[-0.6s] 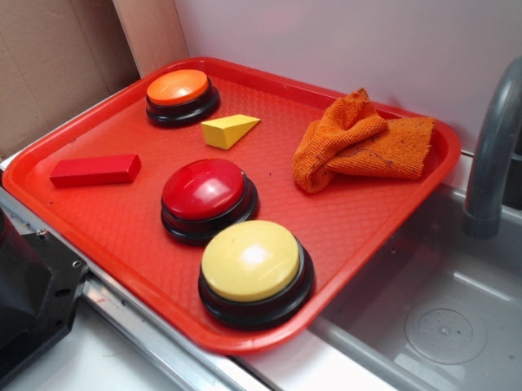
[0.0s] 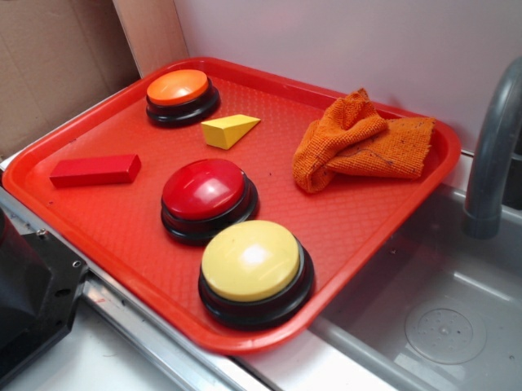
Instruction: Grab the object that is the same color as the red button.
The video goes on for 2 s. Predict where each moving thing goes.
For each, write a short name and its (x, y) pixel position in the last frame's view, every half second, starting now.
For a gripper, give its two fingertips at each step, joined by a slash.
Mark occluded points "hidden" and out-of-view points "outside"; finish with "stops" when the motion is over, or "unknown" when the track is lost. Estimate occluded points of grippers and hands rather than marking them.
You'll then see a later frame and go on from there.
robot's right gripper: outside outside (53, 82)/(49, 121) (90, 134)/(82, 175) (95, 157)/(88, 192)

